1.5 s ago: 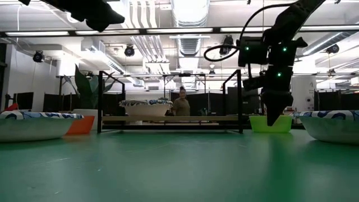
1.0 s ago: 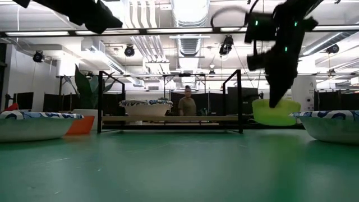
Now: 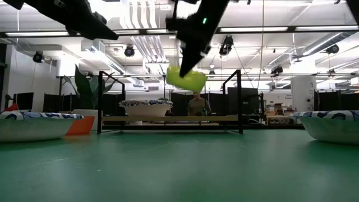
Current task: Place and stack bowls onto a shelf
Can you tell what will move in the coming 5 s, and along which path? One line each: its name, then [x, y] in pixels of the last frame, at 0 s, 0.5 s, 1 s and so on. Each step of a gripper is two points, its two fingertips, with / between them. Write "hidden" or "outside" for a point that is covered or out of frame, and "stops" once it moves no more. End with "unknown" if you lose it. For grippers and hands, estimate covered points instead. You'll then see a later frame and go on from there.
green plastic bowl: [186, 79] [191, 93] [196, 107] [197, 109] stops
yellow plastic bowl: hidden hidden hidden hidden hidden hidden hidden hidden [297, 105] [237, 66] [192, 61]
robot's left gripper: [117, 37]/[116, 36] [108, 25]/[107, 24] [109, 19]/[108, 17] [109, 19]/[108, 18] [109, 20]/[109, 18] [109, 22]/[109, 20] stops
robot's right gripper: [182, 77]/[182, 77] [196, 106]/[196, 106] [193, 108]/[193, 108] [196, 98]/[198, 97] [206, 51]/[207, 55] [276, 79]/[281, 82] [312, 112]/[321, 110] [310, 123]/[312, 122] [289, 107]/[289, 107] [234, 40]/[234, 40] [187, 53]/[187, 53]

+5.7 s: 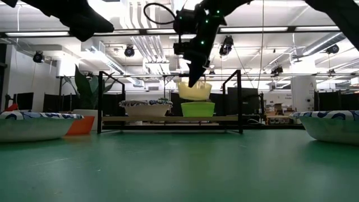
yellow plastic bowl: [195, 91] [197, 98] [197, 107] stops
blue-patterned paper bowl: [33, 126] [33, 126] [33, 126] [33, 126] [33, 126] [33, 126] [33, 126] [33, 126] [36, 123] [69, 107] [109, 86]
robot's left gripper: [113, 29]/[112, 27] [113, 29]/[112, 27] [113, 29]/[112, 27] [113, 29]/[112, 27] [110, 44]/[109, 42] [74, 75]/[75, 73] [48, 99]/[51, 96] [50, 118]/[54, 119] [51, 121]/[52, 122] [55, 95]/[55, 95] [126, 35]/[125, 35]
robot's right gripper: [190, 86]/[190, 86] [193, 93]/[193, 93] [193, 92]/[194, 92] [193, 77]/[193, 77] [196, 57]/[196, 57] [210, 46]/[210, 46] [216, 53]/[216, 54] stops

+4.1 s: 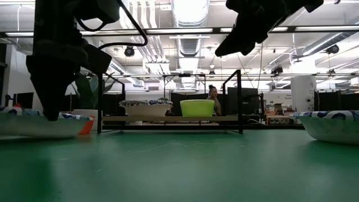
blue-patterned paper bowl: [37, 123] [77, 103] [117, 82] [148, 71] [144, 84] [145, 87] [146, 98] [146, 105] stops
robot's left gripper: [51, 120]/[51, 121] [65, 83]/[65, 83] [133, 33]/[133, 33] [142, 66]/[142, 66] [140, 81]/[140, 82] [143, 82]/[143, 82] [144, 80]/[144, 82] [141, 79]/[142, 81] [122, 48]/[119, 44] [81, 96]/[81, 96] [73, 115]/[75, 117]
robot's right gripper: [217, 54]/[216, 54] [216, 54]/[216, 54] [216, 54]/[216, 54] [217, 54]/[216, 54] [217, 54]/[216, 54] [217, 54]/[216, 54] [217, 54]/[216, 54] [216, 54]/[216, 54] [221, 46]/[221, 48] stops

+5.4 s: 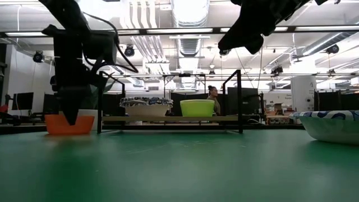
orange plastic bowl: [70, 125] [57, 121] [139, 57] [188, 62] [190, 81] [195, 101] [196, 105] stops
robot's left gripper: [70, 122]/[72, 125] [61, 120]/[61, 120] [123, 52]/[123, 52] [186, 61]/[186, 61] [190, 82]/[190, 82] [192, 79]/[193, 80] [173, 66]/[174, 66] [138, 25]/[135, 21] [127, 26]/[123, 22] [121, 51]/[116, 47] [118, 45]/[113, 41]
robot's right gripper: [220, 47]/[220, 48] [220, 47]/[220, 48] [223, 50]/[222, 51] [227, 52]/[227, 52] [228, 52]/[228, 53] [226, 50]/[225, 51] [225, 49]/[224, 50] [215, 32]/[216, 34] [238, 52]/[239, 53] [291, 80]/[302, 82] [303, 110]/[319, 109]

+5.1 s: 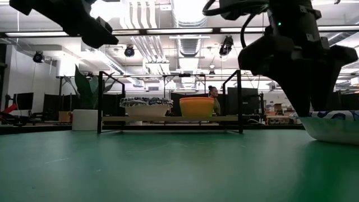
blue-patterned paper bowl: [340, 127] [263, 87] [185, 46] [154, 50] [154, 82] [152, 90] [149, 98] [148, 101] stops
robot's left gripper: [116, 41]/[111, 36] [89, 10]/[81, 2] outside outside outside outside outside [61, 48]/[60, 42] outside outside outside
robot's right gripper: [308, 118]/[322, 116] [300, 92]/[300, 93] [153, 4]/[153, 5] [145, 46]/[145, 46] [146, 68]/[146, 68] [146, 69]/[148, 69] [145, 64]/[150, 63] [156, 50]/[158, 51] [170, 40]/[172, 42] [176, 47]/[178, 48] [184, 46]/[185, 46]

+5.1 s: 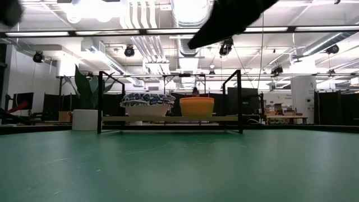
purple plastic bowl: hidden hidden [186, 62] [194, 78] [196, 94] [196, 101] stops
robot's left gripper: outside [129, 40]/[129, 40] [190, 54]/[190, 54] [194, 79]/[194, 79] [197, 91]/[198, 92] [189, 87]/[189, 88] [184, 48]/[183, 47] [125, 35]/[123, 32] [94, 36]/[92, 34] [89, 44]/[86, 42] [94, 55]/[93, 54]
robot's right gripper: [188, 46]/[189, 47] [224, 29]/[222, 31] [234, 19]/[231, 21] [233, 20]/[231, 22] [233, 20]/[231, 22] [233, 22]/[231, 24] [230, 28]/[227, 30] [237, 43]/[235, 45] [268, 34]/[265, 36] [284, 39]/[281, 41] [275, 66]/[274, 67]

